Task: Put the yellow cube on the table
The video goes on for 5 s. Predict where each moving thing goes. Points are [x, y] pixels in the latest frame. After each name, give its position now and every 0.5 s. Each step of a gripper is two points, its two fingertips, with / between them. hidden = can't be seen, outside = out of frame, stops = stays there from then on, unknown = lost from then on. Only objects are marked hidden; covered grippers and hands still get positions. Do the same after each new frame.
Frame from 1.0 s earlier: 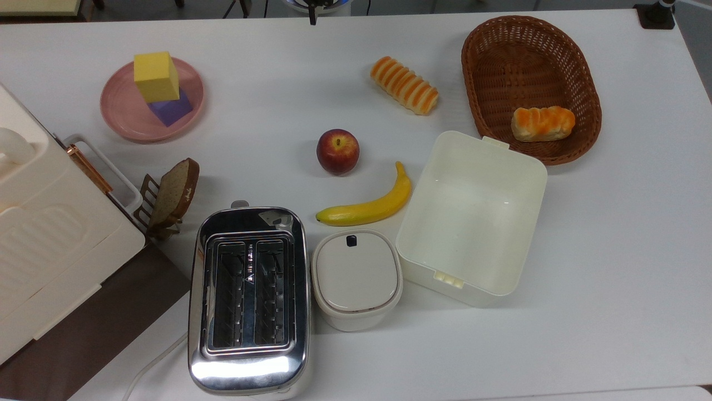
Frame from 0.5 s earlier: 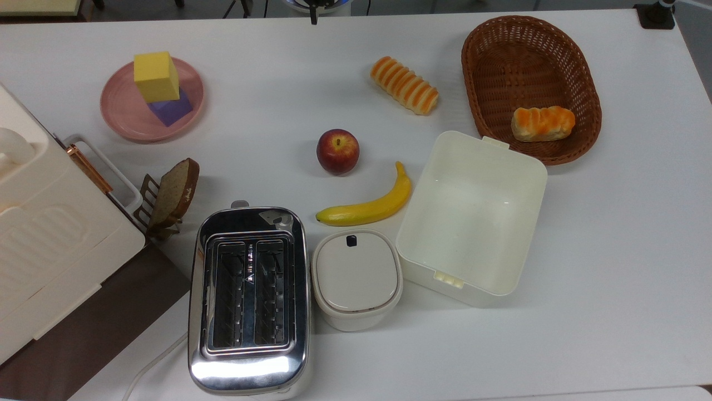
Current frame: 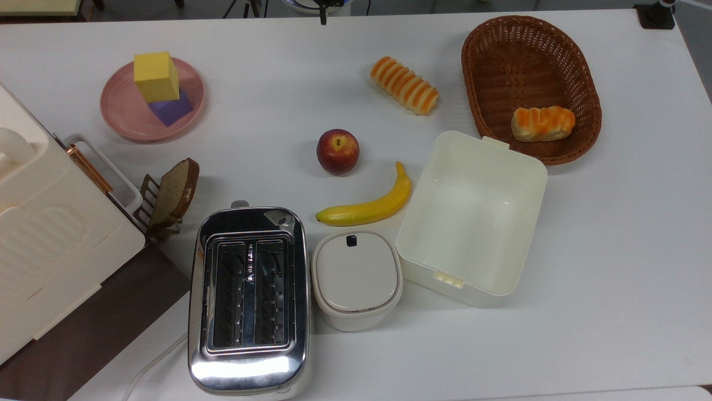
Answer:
yellow cube: [157, 77] [157, 77] [157, 77] [157, 77] [157, 77] [157, 77] [157, 77] [157, 77] [182, 65] [241, 47] [314, 92]
gripper: [261, 12]/[322, 19] [266, 57]/[325, 63] [299, 110]/[355, 113] [338, 106]/[386, 92] [264, 65]/[320, 59] [154, 20]/[211, 18] [114, 46]/[166, 42] [126, 79]/[175, 73] [142, 78]/[172, 74] [223, 48]/[254, 41] [303, 94]/[333, 91]

